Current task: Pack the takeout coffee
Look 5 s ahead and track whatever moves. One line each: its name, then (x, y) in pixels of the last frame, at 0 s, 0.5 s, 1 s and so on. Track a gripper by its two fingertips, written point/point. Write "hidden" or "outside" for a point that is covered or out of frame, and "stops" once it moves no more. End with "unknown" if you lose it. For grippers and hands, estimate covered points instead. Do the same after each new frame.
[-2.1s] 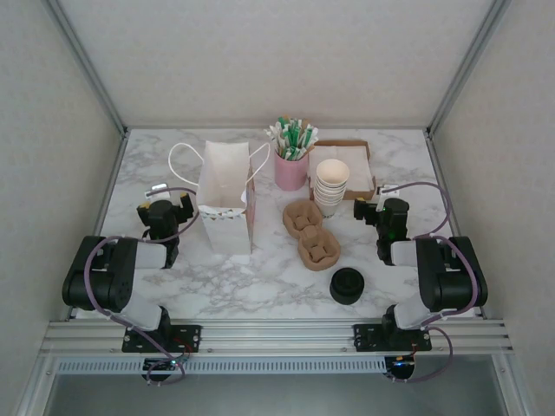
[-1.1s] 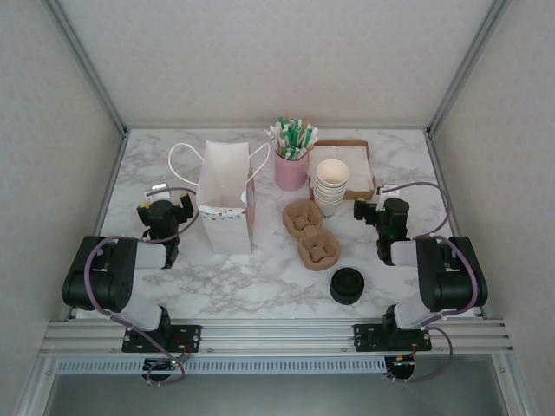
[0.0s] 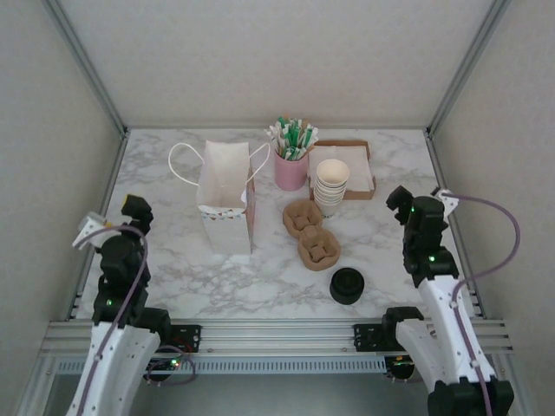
paper coffee cup: (331, 179) (331, 179) (331, 179) (331, 179) (331, 179) (331, 179) (330, 179) (328, 178) (330, 173) (335, 159) (324, 165)
robot's left gripper: (107, 223)/(124, 197) (119, 209)/(139, 185) (140, 208)/(168, 192) (138, 211)/(165, 194) stops
robot's right gripper: (412, 187)/(433, 212) (409, 183)/(428, 208) (390, 166)/(414, 185) (367, 159)/(388, 172) (361, 157)/(372, 166) (348, 166)/(359, 172) (346, 169)/(353, 172) (349, 169)/(350, 169) (352, 166)/(352, 166) (359, 150)/(359, 150) (352, 152)/(352, 152)

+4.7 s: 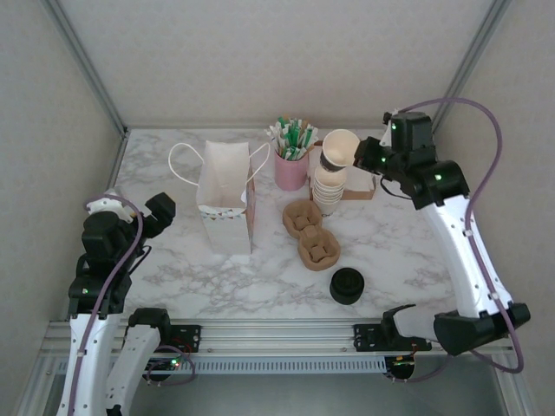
paper coffee cup: (338, 151) (315, 175) (293, 214) (271, 245) (270, 250) stops
robot's right gripper: (365, 144)/(365, 144) (340, 165)/(340, 165) (310, 203)/(310, 203) (286, 231)/(287, 231) (285, 239)/(286, 239) (284, 238)/(287, 238) (283, 229)/(302, 230) (334, 235)/(361, 239) (344, 260)/(375, 266) (339, 265)/(369, 270) (334, 269)/(362, 274)

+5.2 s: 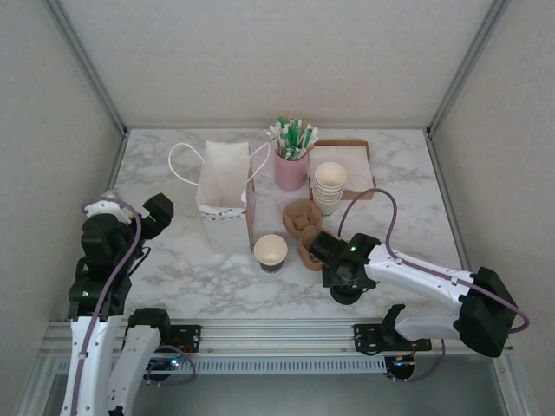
black plastic lid: (348, 283) (348, 283) (335, 268) (320, 252) (304, 247) (283, 249) (270, 250) stops
robot's right gripper: (333, 270)/(361, 275) (335, 273)/(359, 277) (337, 266)/(361, 271) (324, 243)/(349, 245) (281, 238)/(304, 233) (271, 239)/(293, 234) (260, 246)/(283, 239) stops

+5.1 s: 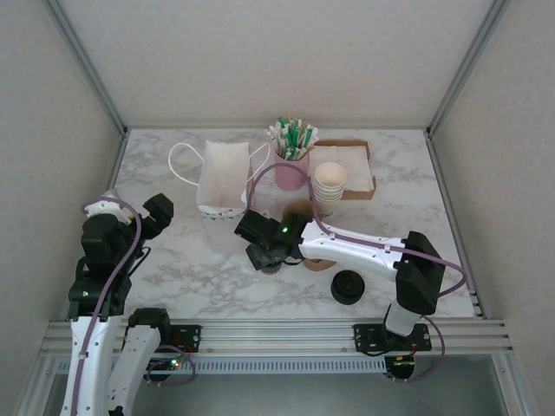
paper coffee cup: (270, 255) (270, 255) (269, 255) (269, 257) (270, 265) (273, 272) (275, 277) stops
black plastic lid: (269, 251) (269, 251) (268, 252) (268, 254) (270, 261) (273, 268) (275, 273) stops
robot's right gripper: (258, 248)/(280, 241) (258, 248)/(280, 243) (257, 250)/(279, 245) (256, 249)/(278, 244) (257, 260)/(279, 253) (263, 266)/(286, 259) (261, 272)/(285, 263) (258, 273)/(287, 262) (256, 263)/(288, 251) (308, 224)/(328, 220) (307, 225)/(323, 220)

